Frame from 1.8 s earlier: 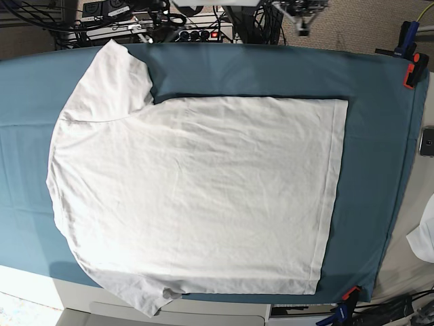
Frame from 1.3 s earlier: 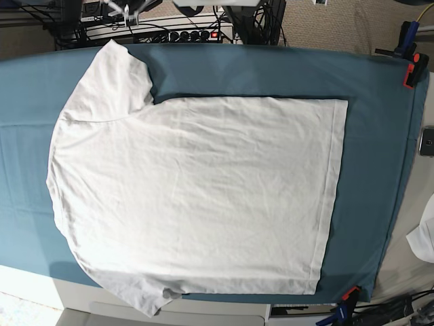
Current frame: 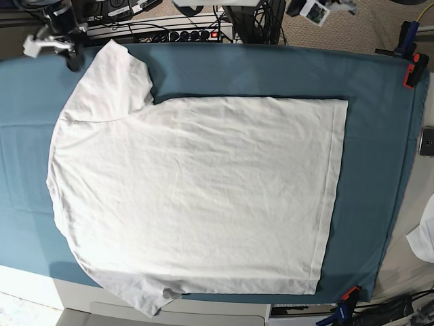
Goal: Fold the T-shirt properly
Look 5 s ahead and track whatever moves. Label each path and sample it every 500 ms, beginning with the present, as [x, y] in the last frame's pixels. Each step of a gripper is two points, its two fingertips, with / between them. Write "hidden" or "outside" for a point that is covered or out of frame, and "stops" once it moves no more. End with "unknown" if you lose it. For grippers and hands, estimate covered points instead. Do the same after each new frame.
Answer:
robot's left gripper: [286, 13]/[286, 13] [290, 26]/[289, 26] [293, 31]/[293, 30] [298, 35]/[288, 27] [298, 39]/[288, 32] [340, 84]/[329, 80] [380, 113]/[371, 113] [371, 106]/[355, 107] [356, 110]/[340, 110] [353, 114]/[338, 115] [334, 109]/[320, 108]
robot's right gripper: [78, 72]/[78, 72] [90, 72]/[88, 68] [93, 74]/[89, 68] [90, 75]/[87, 68] [118, 80]/[115, 75] [121, 75]/[121, 75] stops

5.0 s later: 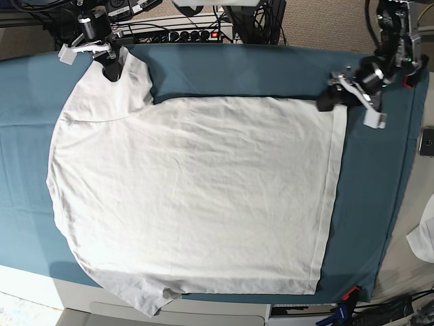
white T-shirt: [188, 188] [188, 188] [188, 189] [189, 180] [190, 164] [191, 148] [192, 138] [192, 135] [193, 137] [193, 145] [193, 154]
robot's left gripper: [334, 109]/[320, 108] [324, 111]/[313, 110] [325, 113]/[322, 113] [326, 107]/[325, 107] [338, 87]/[337, 87] [334, 64]/[333, 64] [329, 46]/[327, 46] [327, 32]/[326, 31] [326, 52]/[325, 52] [326, 82]/[325, 81] [337, 94]/[335, 93]
robot's right gripper: [121, 76]/[121, 75] [121, 76]/[121, 75] [121, 75]/[121, 75] [124, 69]/[124, 69] [111, 42]/[110, 42] [107, 20]/[106, 19] [108, 11]/[107, 11] outside [110, 32]/[109, 32] [99, 85]/[98, 85] [110, 106]/[109, 106]

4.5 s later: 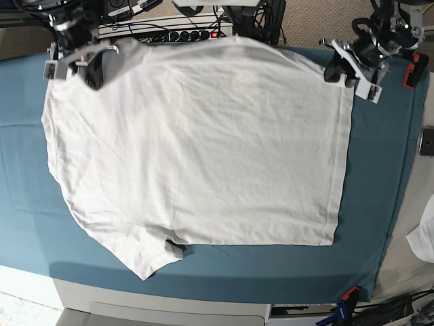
white T-shirt: [193, 145] [193, 154] stops
robot's left gripper: [326, 82]/[325, 81] [337, 94]/[335, 93] [337, 98]/[336, 97] [338, 98]/[336, 97] [349, 102]/[332, 97] [350, 102]/[333, 98] [350, 102]/[333, 98] [350, 102]/[333, 98] [350, 102]/[333, 98] [350, 102]/[333, 97] [358, 104]/[341, 99]
robot's right gripper: [99, 85]/[98, 85] [110, 106]/[109, 106] [103, 126]/[102, 126] [102, 127]/[102, 127] [94, 136]/[81, 135] [72, 117]/[71, 117] [70, 83]/[70, 83] [54, 98]/[54, 98] [25, 94]/[17, 87] [22, 79]/[16, 71] [47, 79]/[45, 71]

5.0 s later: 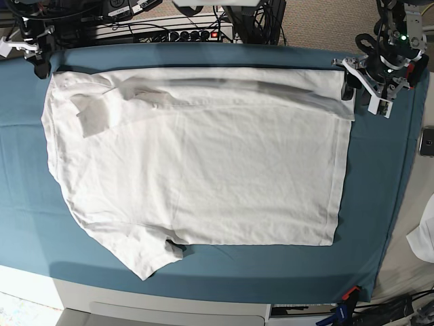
white T-shirt: [193, 158] [193, 158] [193, 158] [193, 158] [193, 158] [193, 158] [193, 155] [192, 149] [192, 146] stops
robot's left gripper: [358, 104]/[341, 99] [358, 104]/[341, 99] [362, 105]/[345, 101] [364, 102]/[352, 103] [358, 90]/[346, 91] [352, 88]/[351, 88] [352, 86]/[351, 86] [353, 76]/[352, 77] [353, 69]/[352, 69] [354, 69]/[352, 69] [362, 72]/[356, 72]
robot's right gripper: [47, 79]/[45, 71] [59, 95]/[57, 87] [66, 90]/[65, 89] [65, 90]/[65, 89] [66, 92]/[65, 90] [66, 92]/[65, 90] [66, 92]/[65, 90] [62, 73]/[61, 72] [59, 72]/[58, 71] [59, 73]/[57, 71] [50, 84]/[45, 80]

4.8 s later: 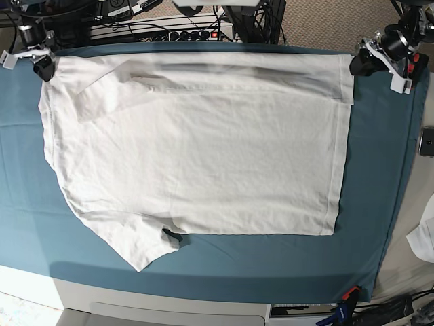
robot's left gripper: [359, 71]/[354, 71] [381, 75]/[375, 76] [398, 89]/[391, 89] [401, 100]/[394, 100] [407, 117]/[401, 118] [402, 167]/[395, 167] [370, 208]/[364, 210] [355, 208]/[348, 213] [329, 217]/[322, 222] [328, 231]/[320, 235] [324, 222]/[323, 223]
robot's right gripper: [51, 77]/[47, 73] [49, 90]/[44, 86] [44, 93]/[39, 88] [41, 94]/[36, 90] [12, 105]/[5, 100] [20, 172]/[12, 168] [53, 192]/[43, 191] [76, 192]/[67, 189] [87, 193]/[79, 190] [87, 194]/[79, 191] [84, 196]/[69, 192]

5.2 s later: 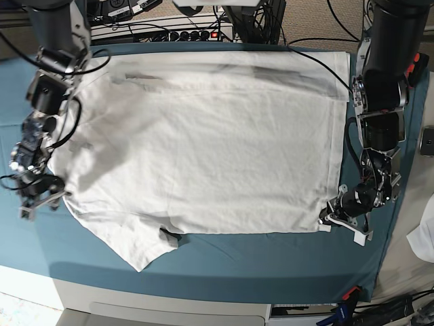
white T-shirt: [190, 144] [190, 144] [190, 144] [190, 144] [190, 143] [189, 140] [189, 138] [188, 129] [187, 116] [187, 110] [187, 107]
robot's left gripper: [324, 222]/[323, 223] [325, 223]/[324, 223] [325, 223]/[324, 223] [325, 223]/[324, 223] [325, 223]/[324, 223] [323, 226]/[322, 226] [330, 212]/[330, 212] [330, 187]/[329, 187] [344, 169]/[343, 169] [336, 144]/[335, 143] [335, 129]/[334, 129]
robot's right gripper: [61, 205]/[45, 200] [68, 209]/[54, 202] [91, 211]/[77, 204] [79, 203]/[77, 203] [79, 201]/[78, 200] [83, 204]/[82, 204] [74, 183]/[72, 183] [63, 167]/[62, 167] [52, 148]/[50, 149] [43, 139]/[41, 139] [45, 132]/[43, 133]

